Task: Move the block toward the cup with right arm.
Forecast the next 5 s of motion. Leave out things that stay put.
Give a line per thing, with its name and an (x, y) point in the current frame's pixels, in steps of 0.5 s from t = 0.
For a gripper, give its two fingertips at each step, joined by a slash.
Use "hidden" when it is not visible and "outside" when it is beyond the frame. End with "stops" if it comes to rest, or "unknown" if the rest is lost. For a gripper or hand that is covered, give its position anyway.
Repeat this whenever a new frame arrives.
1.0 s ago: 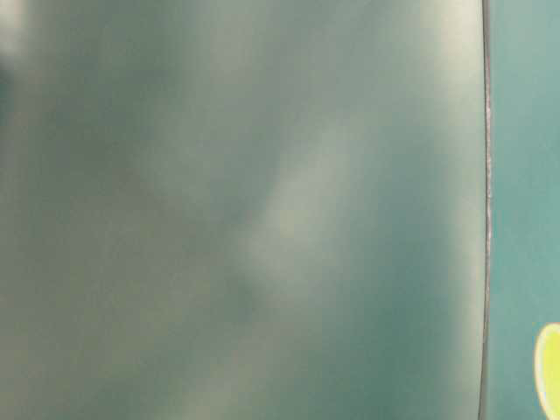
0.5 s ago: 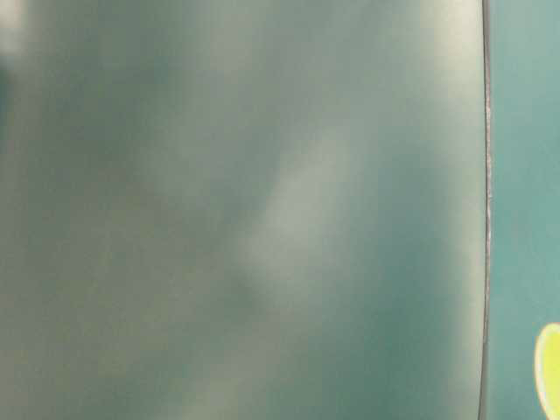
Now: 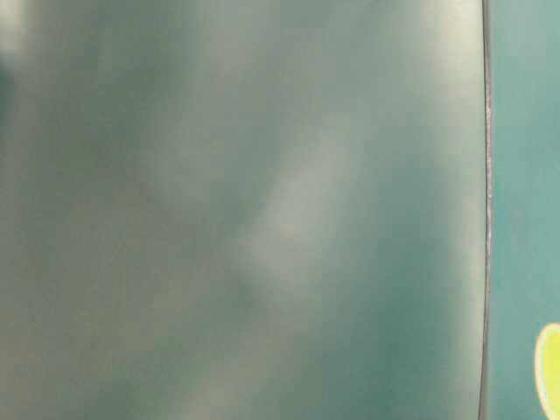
orange block: hidden hidden hidden hidden hidden hidden hidden hidden hidden (358, 254) (358, 316)
robot's right gripper: outside outside outside outside outside outside outside outside (400, 110)/(383, 105) (358, 258)/(347, 235) (345, 331)/(342, 299)

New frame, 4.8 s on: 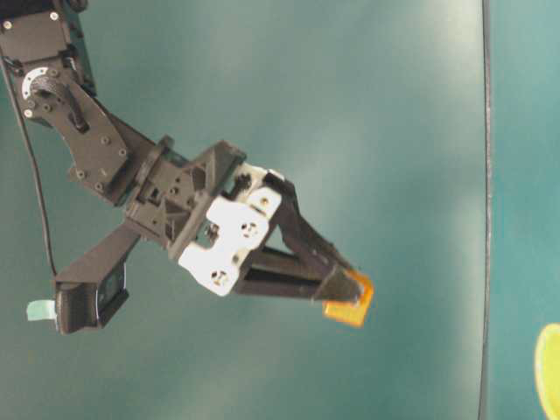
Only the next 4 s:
orange block: (348, 299) (375, 345) (388, 369) (393, 380) stops
robot's right gripper: (347, 309)/(341, 279) (365, 361)/(360, 325) (391, 388)/(383, 349) (390, 394)/(382, 355) stops

